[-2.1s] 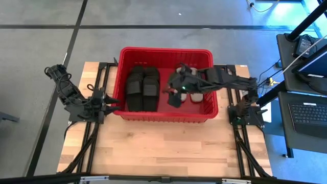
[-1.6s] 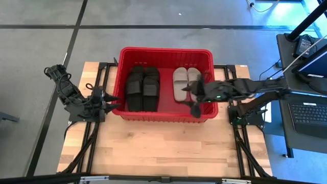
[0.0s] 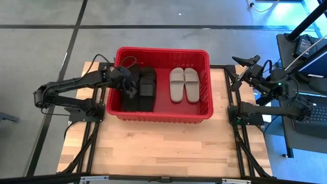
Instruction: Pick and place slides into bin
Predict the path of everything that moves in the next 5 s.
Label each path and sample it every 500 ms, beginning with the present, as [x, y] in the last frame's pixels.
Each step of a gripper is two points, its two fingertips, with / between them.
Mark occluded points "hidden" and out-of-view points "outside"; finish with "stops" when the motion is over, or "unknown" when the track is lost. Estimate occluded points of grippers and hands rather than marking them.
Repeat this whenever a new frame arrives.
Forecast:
robot's left gripper: [134, 85]/[138, 88] [133, 84]/[136, 88] [132, 77]/[134, 83] [131, 87]/[131, 92] [138, 95]/[137, 100] [138, 95]/[137, 100] [141, 72]/[142, 77] [123, 59]/[127, 63] [105, 56]/[110, 59] [92, 59]/[98, 60] [92, 64]/[97, 65]
robot's right gripper: [224, 67]/[231, 57] [224, 66]/[231, 57] [224, 66]/[231, 57] [224, 66]/[231, 58] [223, 68]/[230, 59] [223, 68]/[229, 59] [216, 72]/[223, 64] [214, 66]/[222, 61] [222, 59]/[231, 55] [225, 57]/[234, 55] [224, 64]/[231, 63]

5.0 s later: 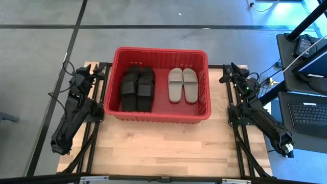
robot's left gripper: [92, 64]/[97, 65] [95, 69]/[100, 69] [94, 70]/[99, 70] stops

